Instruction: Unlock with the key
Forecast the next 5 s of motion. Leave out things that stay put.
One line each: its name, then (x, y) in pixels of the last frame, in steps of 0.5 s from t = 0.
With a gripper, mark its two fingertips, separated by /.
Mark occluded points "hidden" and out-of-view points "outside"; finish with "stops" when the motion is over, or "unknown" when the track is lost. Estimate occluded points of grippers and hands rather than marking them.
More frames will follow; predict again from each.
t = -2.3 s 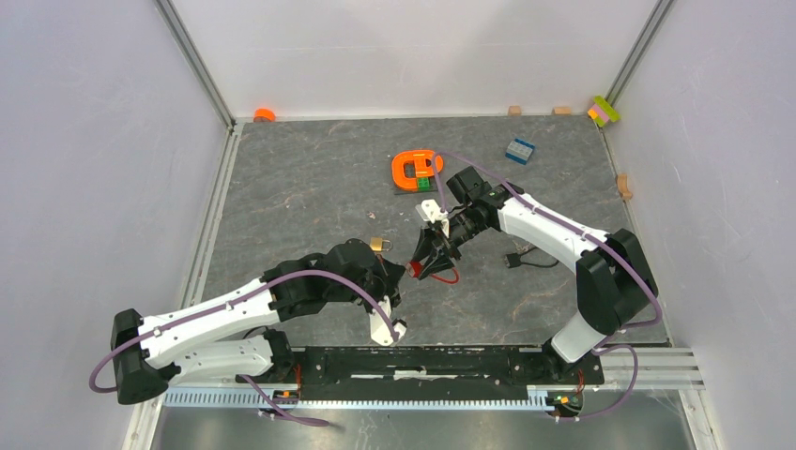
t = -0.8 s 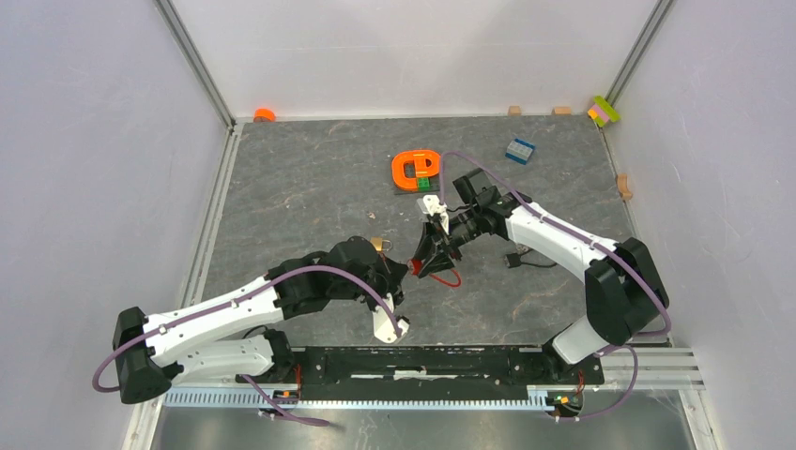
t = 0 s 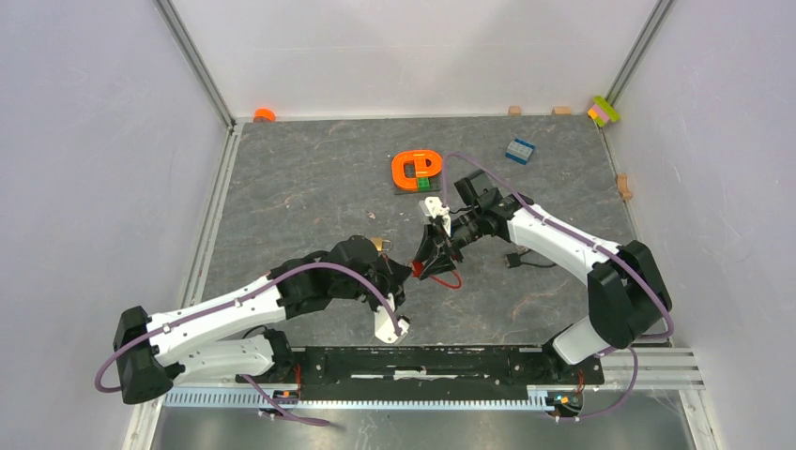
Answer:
robot's left gripper: (411, 271)/(411, 271) (411, 272)/(411, 272) (410, 260)/(405, 268) (407, 267)/(407, 267) (410, 269)/(410, 269) (412, 267)/(410, 269) (399, 233)/(399, 252) (422, 233)/(426, 245) (429, 240)/(432, 244) (423, 230)/(427, 234) (425, 234)/(429, 237)
robot's right gripper: (417, 275)/(412, 265) (416, 276)/(412, 266) (416, 273)/(412, 263) (417, 273)/(413, 263) (419, 274)/(415, 264) (421, 275)/(418, 265) (428, 261)/(427, 249) (437, 247)/(438, 235) stops

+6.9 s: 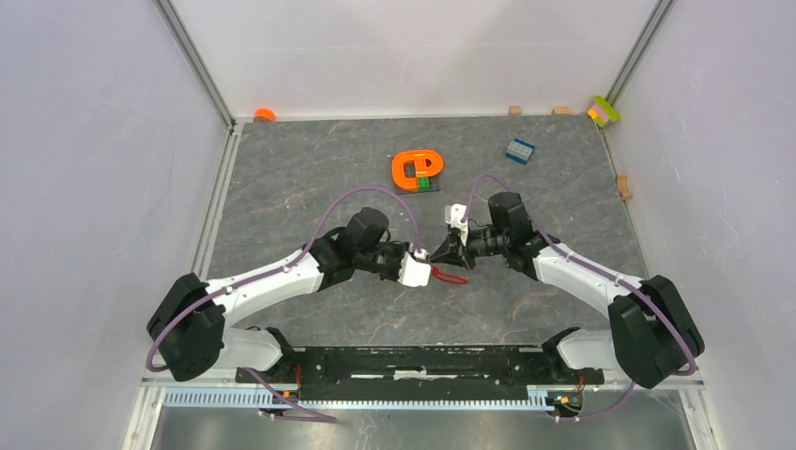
robot's left gripper: (423, 267)/(423, 267) (423, 266)/(423, 266) (420, 264)/(420, 264) (421, 268)/(421, 268) (421, 266)/(421, 266) (426, 262)/(426, 262) (428, 269)/(428, 269) (432, 266)/(432, 266) (429, 253)/(429, 269) (422, 242)/(422, 257) (420, 254)/(420, 260)
robot's right gripper: (430, 258)/(430, 258) (438, 265)/(439, 243) (436, 281)/(434, 254) (427, 281)/(426, 261) (424, 272)/(424, 268) (427, 269)/(427, 264) (428, 277)/(428, 272) (429, 275)/(429, 270) (428, 267)/(428, 261) stops

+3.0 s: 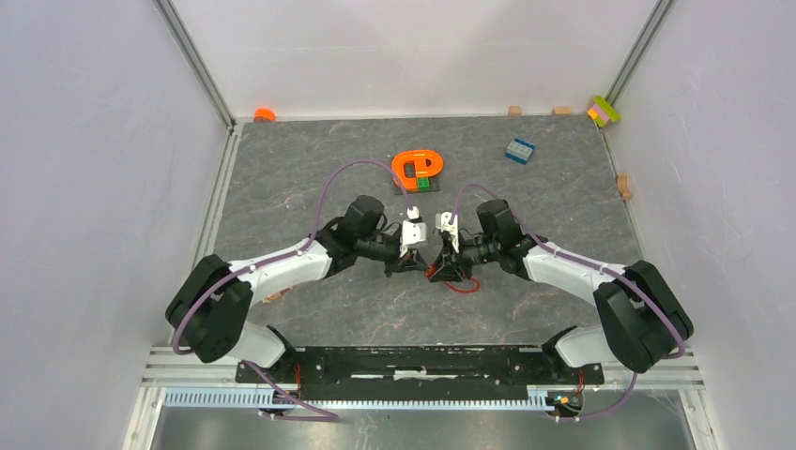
small silver key: hidden hidden hidden (420, 261) (420, 261) hidden hidden hidden hidden (427, 269) (430, 274)
robot's left gripper: (428, 269)/(428, 269) (432, 266)/(432, 266) (428, 253)/(428, 269) (421, 243)/(422, 257) (421, 254)/(420, 260) (424, 261)/(424, 262) (424, 267)/(424, 267) (420, 271)/(420, 271) (418, 269)/(416, 272) (404, 251)/(400, 275) (424, 265)/(423, 270)

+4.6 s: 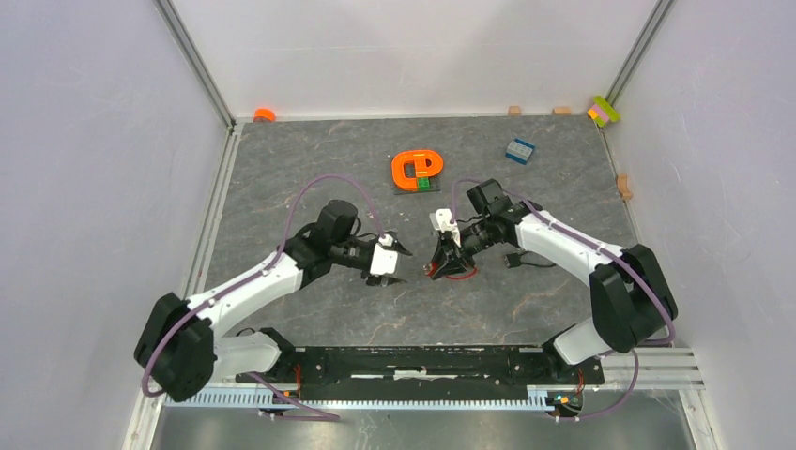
robot's left gripper: (411, 256)/(407, 280) (425, 264)/(424, 269) (428, 271)/(426, 278) (430, 281)/(430, 281) (431, 276)/(431, 276) (430, 275)/(429, 277) (432, 272)/(431, 280) (429, 262)/(428, 270) (433, 265)/(432, 274) stops

